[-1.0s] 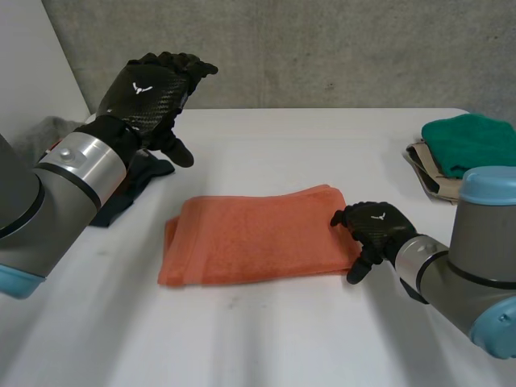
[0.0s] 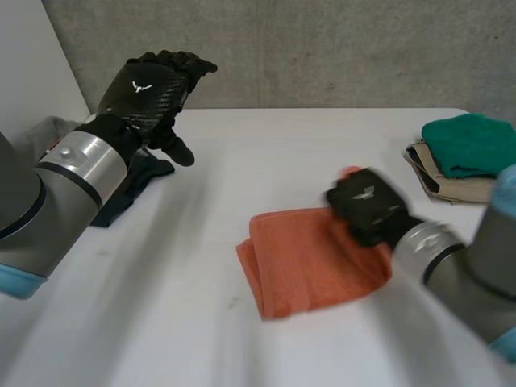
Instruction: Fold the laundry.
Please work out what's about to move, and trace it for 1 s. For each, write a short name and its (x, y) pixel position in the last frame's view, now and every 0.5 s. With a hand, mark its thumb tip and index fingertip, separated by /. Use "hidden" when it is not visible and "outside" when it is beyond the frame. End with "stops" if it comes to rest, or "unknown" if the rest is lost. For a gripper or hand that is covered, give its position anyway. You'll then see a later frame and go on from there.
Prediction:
orange towel: (313, 254) (302, 258) (300, 258)
left robot hand: (189, 161)/(215, 68) (229, 160)/(255, 73) (283, 277)/(285, 214)
right robot hand: (348, 224)/(330, 199) (357, 231)/(349, 153) (349, 268)/(326, 201)

